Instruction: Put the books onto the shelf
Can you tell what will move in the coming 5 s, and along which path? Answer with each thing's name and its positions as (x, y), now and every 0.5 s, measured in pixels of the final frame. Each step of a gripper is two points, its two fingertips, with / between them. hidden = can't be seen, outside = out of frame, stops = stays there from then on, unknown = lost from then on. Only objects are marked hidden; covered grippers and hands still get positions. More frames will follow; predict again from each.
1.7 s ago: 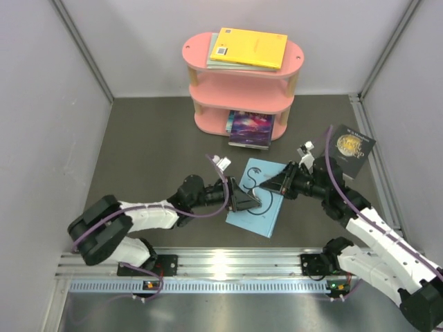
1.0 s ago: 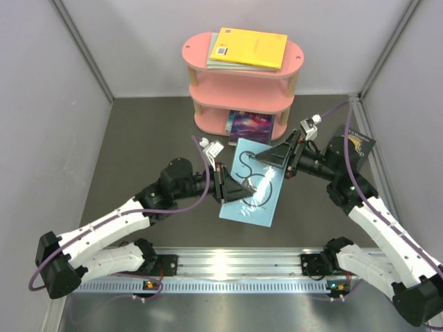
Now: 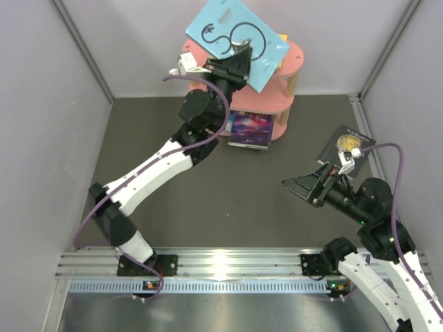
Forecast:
light blue book: (237, 40) (241, 39) (245, 39) (249, 40) (248, 49) (237, 35) (226, 124) (227, 149) (230, 152) (232, 156) (234, 161)
robot's left gripper: (245, 49)/(247, 47) (238, 18)/(239, 15) (251, 37)/(253, 25) (255, 43)/(259, 21) (250, 52)/(262, 32) (244, 47)/(247, 45) (214, 138)/(215, 137) (228, 162)/(228, 161) (229, 164)/(229, 163) (233, 165)/(233, 164) (233, 171)/(233, 169)
robot's right gripper: (282, 180)/(289, 186) (278, 187)/(287, 194) (276, 190)/(287, 198) (276, 191)/(286, 199) (278, 194)/(286, 200) (279, 195)/(284, 198) (265, 183)/(272, 187) (258, 171)/(259, 173) (257, 174)/(257, 175) (255, 182)/(254, 183) (252, 181)/(252, 181)

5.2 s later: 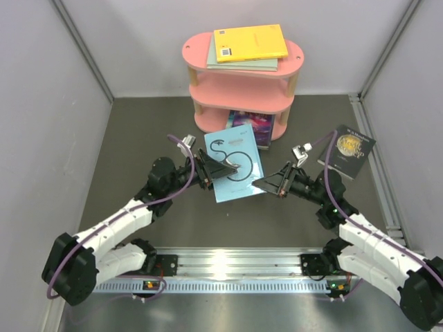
light blue book: (235, 163) (250, 140) (260, 113) (263, 91) (264, 92) (264, 103) (263, 104) (260, 100) (256, 96) (255, 91) (255, 89)
robot's left gripper: (232, 176)/(235, 169) (203, 187)/(215, 183) (198, 213)/(209, 209) (199, 223)/(210, 218) (199, 223)/(211, 218) (200, 224)/(211, 218) (202, 222)/(214, 217) (204, 214)/(214, 211) (203, 211)/(214, 208) (204, 211)/(216, 207) (205, 207)/(216, 205)
robot's right gripper: (253, 182)/(253, 182) (265, 168)/(266, 169) (272, 130)/(272, 131) (275, 103)/(275, 104) (277, 103)/(274, 119) (284, 126)/(288, 144) (298, 130)/(305, 144) (269, 142)/(269, 142) (257, 126)/(257, 126) (250, 116)/(250, 116) (271, 120)/(279, 128)

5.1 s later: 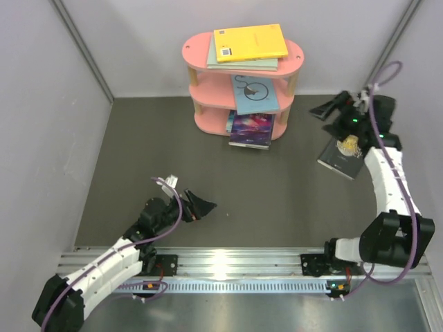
black book with gold moon: (347, 152) (347, 152) (347, 152) (347, 152) (339, 145) (329, 139) (323, 138) (320, 137) (318, 146) (315, 163) (315, 190)
robot's left gripper: (205, 206)/(216, 204) (207, 214)/(219, 211) (214, 213)/(226, 210) (215, 212)/(227, 210) (217, 212)/(228, 210) (217, 212)/(228, 210) (217, 212)/(228, 210) (218, 211)/(229, 210) (218, 211)/(229, 210) (218, 211)/(229, 210) (223, 211)/(234, 210)
robot's right gripper: (309, 113)/(321, 127) (367, 144)/(379, 165) (366, 147)/(377, 167) (359, 145)/(370, 163) (360, 148)/(365, 156) (354, 144)/(354, 144) (342, 135)/(342, 135) (354, 99)/(354, 99) (331, 110)/(331, 111) (312, 132)/(312, 132) (298, 162)/(314, 175)

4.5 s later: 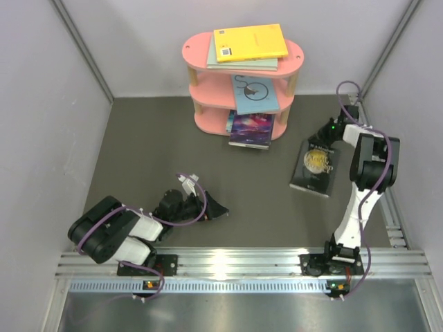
black book with gold moon: (315, 169) (315, 192) (317, 211) (316, 211) (288, 215) (258, 209) (258, 213) (260, 212) (261, 218) (259, 225) (255, 221)
robot's left gripper: (218, 211)/(229, 210) (227, 212)/(238, 211) (278, 219)/(291, 217) (297, 219)/(315, 216) (269, 222)/(288, 216) (240, 194)/(258, 187) (231, 211)/(250, 208) (240, 208)/(257, 211) (253, 204)/(264, 207) (253, 248)/(261, 249) (254, 245)/(258, 246)
robot's right gripper: (308, 140)/(308, 140) (306, 158)/(323, 172) (328, 174)/(346, 190) (303, 177)/(320, 189) (284, 189)/(301, 199) (266, 206)/(281, 218) (267, 208)/(281, 222) (266, 208)/(280, 222) (267, 219)/(278, 234) stops

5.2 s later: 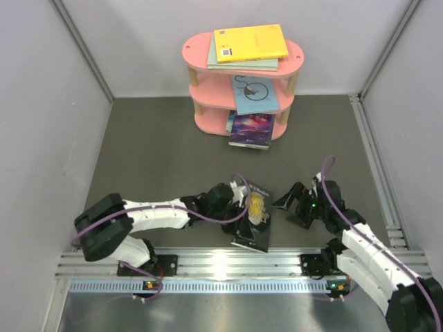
black book with gold moon: (253, 216) (244, 184) (248, 175) (250, 172) (249, 171) (249, 166) (254, 142) (259, 117) (263, 94) (259, 81) (254, 81)
robot's left gripper: (249, 237)/(254, 237) (245, 207)/(249, 206) (252, 195)/(256, 194) (260, 191)/(263, 189) (257, 191)/(261, 188) (227, 196)/(243, 192) (205, 211)/(220, 207) (201, 230)/(217, 224) (211, 222)/(226, 217) (219, 217)/(233, 213) (217, 218)/(231, 214)
robot's right gripper: (272, 205)/(286, 218) (270, 191)/(279, 203) (271, 184)/(272, 195) (270, 188)/(270, 191) (270, 186)/(270, 189) (273, 181)/(274, 183) (273, 171)/(274, 172) (274, 137)/(274, 140) (283, 103)/(282, 106) (274, 92)/(273, 95) (269, 89)/(269, 95)

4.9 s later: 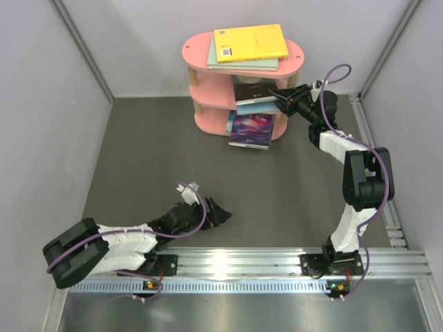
black book with gold moon: (254, 80) (253, 84) (260, 86) (264, 93) (264, 95) (262, 93) (260, 88) stops
robot's left gripper: (217, 218)/(231, 214) (216, 218)/(230, 214) (215, 218)/(229, 214) (215, 218)/(229, 215) (215, 218)/(229, 215) (216, 218)/(229, 214) (216, 218)/(230, 214) (216, 218)/(230, 214) (216, 218)/(230, 214) (202, 203)/(221, 200) (149, 171)/(173, 164)
robot's right gripper: (269, 91)/(269, 95) (269, 84)/(267, 99) (280, 83)/(277, 100) (277, 94)/(279, 113) (276, 105)/(280, 118) (278, 112)/(278, 114) (272, 100)/(275, 107) (271, 109)/(278, 126) (280, 134)/(292, 145) (295, 179)/(309, 173) (291, 188)/(305, 186)

